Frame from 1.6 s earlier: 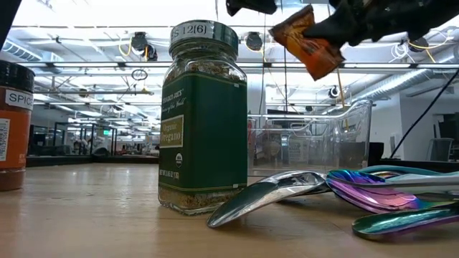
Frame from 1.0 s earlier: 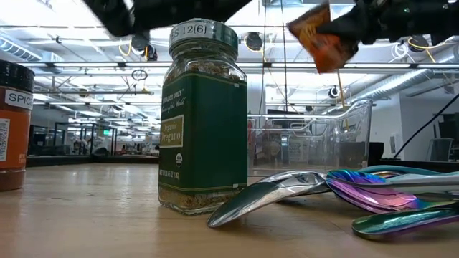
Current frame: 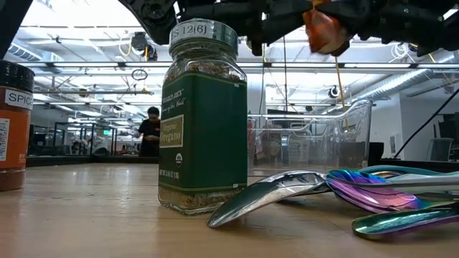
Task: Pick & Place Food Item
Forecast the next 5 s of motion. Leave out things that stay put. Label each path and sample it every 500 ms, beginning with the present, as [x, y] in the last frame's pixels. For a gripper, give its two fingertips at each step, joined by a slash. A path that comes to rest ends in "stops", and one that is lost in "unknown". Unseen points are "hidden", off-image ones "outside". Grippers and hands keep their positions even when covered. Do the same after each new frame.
orange taco seasoning packet: [325, 24] [322, 25] [320, 26] [316, 44] [315, 50] [312, 55] [308, 70] [306, 91] [312, 135] [311, 143] [310, 145]
robot's left gripper: [306, 19]/[310, 6] [308, 15]/[309, 11] [307, 13]/[307, 13] [305, 32]/[305, 32] [304, 37]/[304, 37] [303, 40]/[303, 39] [288, 45]/[293, 38] [267, 56]/[272, 45] [262, 61]/[267, 50] stops
robot's right gripper: [314, 8]/[314, 8] [315, 11]/[315, 11] [317, 17]/[316, 19] [326, 0]/[319, 23] [307, 25]/[304, 44] [307, 33]/[306, 34] [308, 41]/[308, 41] [302, 82]/[302, 82] [311, 118]/[311, 118] [309, 135]/[309, 135] [308, 131]/[310, 131]

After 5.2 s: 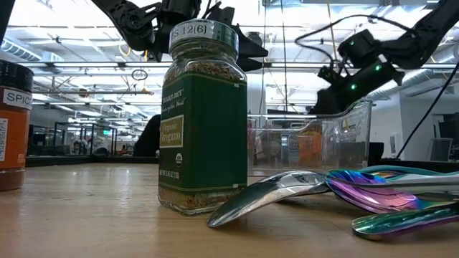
green oregano jar: [203, 118] [203, 118] [203, 118] [203, 118] [212, 118] [246, 120] [273, 118] [297, 118] [313, 118] [328, 118] [333, 119]
large silver spoon: [316, 193] [316, 193] [316, 193] [316, 193] [316, 193] [316, 195] [318, 199] [320, 203] stops
iridescent purple spoon: [387, 193] [387, 193] [387, 193] [387, 193] [387, 193] [388, 194] [390, 195] [392, 195] [396, 195] [399, 196] [401, 196]
robot's left gripper: [262, 64]/[267, 52] outside [202, 52]/[176, 28] [160, 185]/[127, 190] [189, 187]/[165, 192] [233, 148]/[213, 149] [256, 159]/[237, 161] [263, 146]/[238, 132] [285, 153]/[249, 128] [311, 102]/[277, 95] [309, 113]/[278, 109]
robot's right gripper: [307, 122]/[311, 122] [308, 78]/[312, 81] [307, 55]/[309, 62] [306, 40]/[306, 49] [306, 40]/[306, 49] [307, 40]/[306, 49] [307, 37]/[305, 46] [308, 38]/[305, 47] [308, 37]/[306, 46] [308, 37]/[305, 45] [325, 10]/[313, 25]

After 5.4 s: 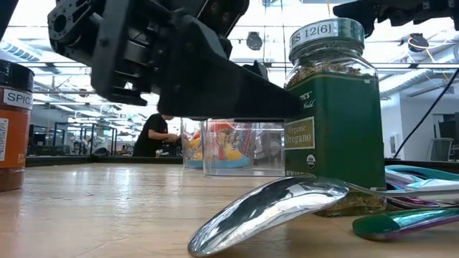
green oregano jar: [333, 119] [332, 118] [331, 117] [329, 116] [324, 112] [305, 60] [281, 3] [277, 5] [286, 5] [296, 4] [297, 3]
white and teal peeler: [420, 180] [420, 180] [420, 180] [418, 180] [415, 180] [411, 179] stops
robot's left gripper: [311, 110]/[291, 104] [310, 34]/outside [301, 52]/[297, 5] [327, 50]/[336, 7] [325, 56]/[331, 28] [302, 10]/outside outside outside outside outside [267, 27]/outside
robot's right gripper: outside/[331, 7] outside/[336, 4] outside/[335, 2] outside outside outside outside/[304, 8] outside/[267, 30] outside/[259, 18] [299, 13]/[290, 29] [291, 15]/[286, 31]

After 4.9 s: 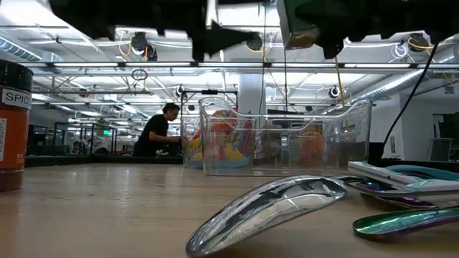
green oregano jar: [298, 3] [296, 4] [296, 6] [297, 7] [292, 11] [291, 34] [290, 37] [291, 34] [295, 26] [298, 19] [291, 59]
robot's left gripper: [253, 29]/outside [300, 32]/outside [304, 14]/outside [306, 2]/outside [300, 10]/outside [301, 41]/[309, 26] [300, 44]/[308, 29] [300, 43]/[308, 29] [268, 29]/[278, 4] [229, 25]/[233, 5] [222, 48]/[228, 33]
robot's right gripper: [293, 10]/[287, 27] [290, 8]/[284, 25] [292, 3]/[285, 22] [292, 3]/[285, 22] [322, 31]/[306, 63] outside/[299, 13] outside/[279, 22] outside/[281, 18] outside/[294, 8] [299, 1]/[296, 15] [284, 85]/[287, 90]

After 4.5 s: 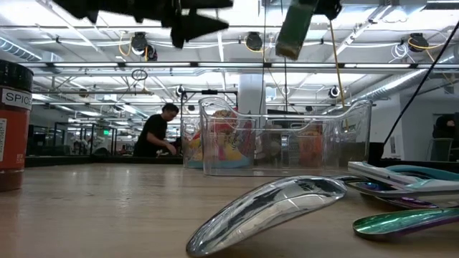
green oregano jar: [298, 19] [291, 59] [284, 99] [278, 139] [280, 142] [282, 145] stops
red spice jar with black lid: [3, 125] [3, 125] [3, 125] [3, 125] [3, 125] [3, 125] [3, 125] [3, 125] [8, 126] [27, 127] [58, 128]
robot's left gripper: [229, 25]/[233, 5] [222, 48]/[228, 33] [221, 54]/[228, 40] [221, 55]/[227, 41] [221, 54]/[228, 41] [221, 59]/[227, 45] [176, 66]/[161, 42] outside outside [22, 142]/outside [71, 131]/[46, 116]
robot's right gripper: [299, 1]/[296, 15] [284, 85]/[287, 90] [274, 128]/[278, 130] [275, 136]/[280, 137] [276, 137]/[283, 139] [279, 93]/[284, 98] [298, 52]/[297, 64] [300, 62]/[300, 73] [302, 47]/[298, 62] stops

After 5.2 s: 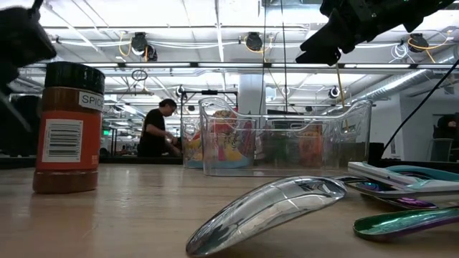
red spice jar with black lid: [70, 128] [86, 130] [103, 131] [173, 54] [225, 61] [257, 67] [257, 68] [266, 67] [284, 77] [297, 105] [310, 132]
robot's left gripper: [63, 149]/[32, 135] [95, 165]/[63, 159] [135, 155]/[125, 155] [196, 77]/[196, 67] [258, 65]/[261, 57] [267, 92]/[271, 87] [267, 92]/[272, 87] [269, 88]/[276, 78] [254, 55]/[260, 33] [229, 78]/[239, 59] [226, 84]/[236, 65]
robot's right gripper: [300, 48]/[297, 62] [299, 46]/[296, 60] [297, 41]/[294, 56] [297, 37]/[293, 52] [292, 7]/[283, 27] [275, 15]/[261, 41] [259, 27]/[249, 49] [259, 30]/[252, 45] [290, 43]/[286, 52] [302, 86]/[305, 90] [308, 124]/[312, 126]

